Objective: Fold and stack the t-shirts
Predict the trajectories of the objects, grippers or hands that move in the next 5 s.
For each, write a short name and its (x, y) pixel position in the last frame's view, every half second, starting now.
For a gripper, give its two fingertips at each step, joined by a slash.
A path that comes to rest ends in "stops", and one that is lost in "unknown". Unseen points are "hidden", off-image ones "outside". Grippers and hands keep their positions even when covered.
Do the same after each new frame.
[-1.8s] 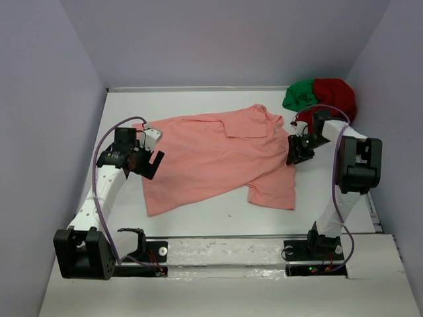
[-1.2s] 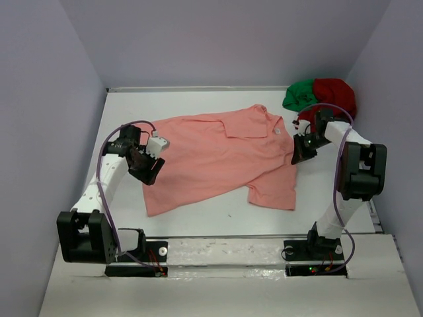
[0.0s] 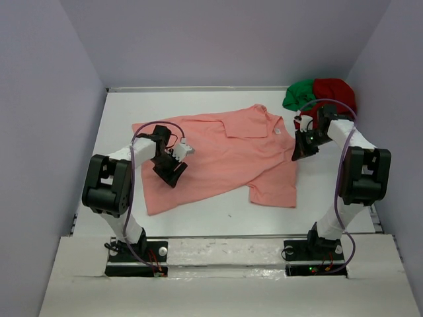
salmon pink t-shirt: (217, 158) (217, 156) (217, 154) (217, 153) (217, 153) (217, 153) (217, 153) (217, 153) (219, 150) (221, 146) (222, 141)
robot's left gripper: (167, 178)/(175, 187) (163, 167)/(173, 175) (159, 146)/(169, 153) (152, 140)/(163, 147) (150, 177)/(156, 182) (147, 194)/(152, 201) (145, 195)/(150, 202) (148, 199)/(148, 199) (155, 147)/(155, 147) (149, 147)/(149, 147) (143, 140)/(143, 140)
robot's right gripper: (292, 160)/(292, 160) (293, 161)/(293, 161) (292, 161)/(292, 161) (291, 157)/(291, 157) (290, 152)/(290, 152) (290, 152)/(290, 152) (290, 152)/(290, 152) (291, 152)/(291, 152) (291, 153)/(291, 153) (291, 153)/(291, 153) (294, 139)/(294, 139)

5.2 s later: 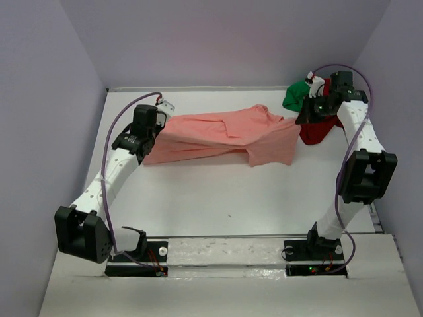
salmon pink t-shirt: (222, 136) (215, 114) (221, 108) (224, 134) (224, 122) (224, 88) (221, 110) (218, 128) (225, 101) (235, 91) (234, 155)
robot's left gripper: (142, 132)/(142, 132) (121, 97)/(121, 97) (93, 86)/(93, 86) (99, 87)/(99, 87) (133, 96)/(133, 96) (117, 56)/(117, 56) (102, 88)/(102, 88) (110, 76)/(110, 76) (127, 41)/(127, 41) (121, 85)/(121, 85) (107, 113)/(135, 122)
robot's right gripper: (296, 123)/(296, 123) (303, 88)/(303, 88) (325, 70)/(325, 70) (332, 69)/(332, 69) (301, 85)/(301, 85) (310, 54)/(310, 54) (328, 64)/(328, 64) (317, 63)/(317, 63) (308, 50)/(308, 50) (317, 69)/(317, 69) (307, 113)/(331, 105)

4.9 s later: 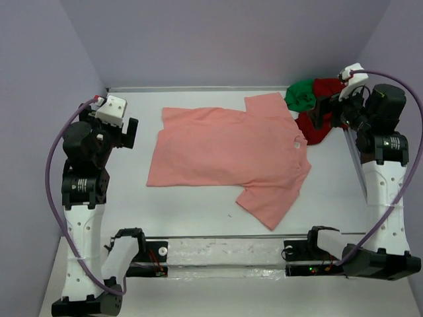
salmon pink t-shirt: (234, 155) (232, 158) (232, 158) (232, 158) (232, 158) (232, 158) (232, 158) (232, 158) (229, 156) (225, 154) (223, 153)
robot's left gripper: (103, 113)/(133, 122) (137, 121)/(158, 130) (175, 138)/(190, 149) (179, 133)/(194, 143) (158, 126)/(175, 133) (157, 127)/(173, 133) (162, 129)/(177, 136) (165, 128)/(179, 137) (162, 124)/(177, 133) (157, 122)/(173, 130) (150, 120)/(167, 127)
robot's right gripper: (309, 109)/(334, 99) (290, 126)/(308, 121) (282, 126)/(296, 123) (272, 130)/(284, 128) (272, 138)/(284, 136) (275, 137)/(289, 134) (275, 139)/(289, 137) (275, 140)/(289, 137) (276, 140)/(290, 137) (276, 143)/(290, 140) (270, 139)/(283, 137)

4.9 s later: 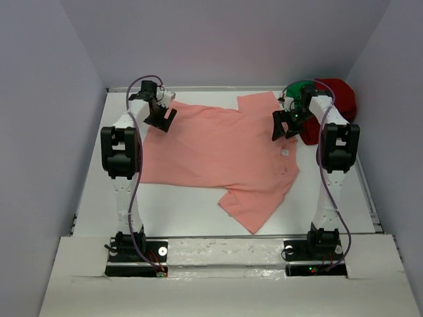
robot's left gripper: (151, 124)/(168, 131) (142, 103)/(161, 112) (140, 118)/(160, 126) (146, 118)/(164, 127) (146, 162)/(162, 173) (133, 178)/(149, 191) (135, 176)/(149, 189) (137, 176)/(147, 186) (142, 178)/(145, 182) (144, 180)/(144, 180) (141, 174)/(141, 174)
robot's right gripper: (272, 140)/(285, 138) (273, 136)/(287, 132) (278, 126)/(294, 121) (283, 119)/(300, 112) (286, 166)/(303, 159) (286, 177)/(303, 170) (286, 176)/(304, 170) (286, 176)/(304, 171) (286, 176)/(303, 171) (287, 179)/(304, 174) (282, 182)/(295, 180)

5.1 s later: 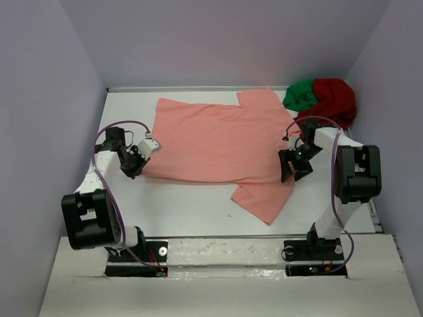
salmon pink t-shirt: (229, 148) (228, 148) (228, 146) (228, 144) (228, 141) stops
robot's left gripper: (140, 173)/(140, 173) (139, 171)/(139, 171) (138, 170)/(138, 170) (135, 161)/(135, 161) (134, 155)/(134, 155) (134, 152)/(134, 152) (140, 148)/(140, 148) (143, 151)/(143, 151) (142, 151)/(142, 151) (147, 149)/(147, 149) (129, 142)/(147, 152)
robot's right gripper: (282, 181)/(294, 180) (288, 183)/(288, 183) (292, 181)/(292, 181) (297, 166)/(297, 166) (294, 158)/(294, 158) (291, 150)/(291, 150) (288, 146)/(288, 146) (288, 149)/(288, 149) (280, 150)/(296, 146) (281, 148)/(298, 144) (289, 139)/(308, 132)

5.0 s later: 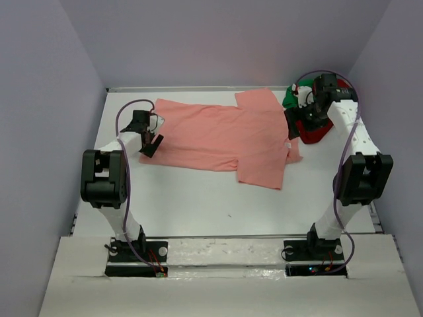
robot's left gripper: (129, 142)/(147, 152) (110, 130)/(132, 139) (114, 149)/(136, 157) (113, 150)/(136, 158) (112, 155)/(135, 162) (111, 156)/(134, 162) (113, 156)/(135, 162) stops
robot's right gripper: (289, 139)/(308, 132) (290, 172)/(304, 164) (283, 185)/(291, 179) (269, 188)/(273, 178) (272, 199)/(273, 184) (263, 190)/(264, 176) (257, 186)/(258, 178) (259, 181)/(259, 181) (262, 173)/(262, 173) (260, 159)/(260, 159) (265, 136)/(265, 136)

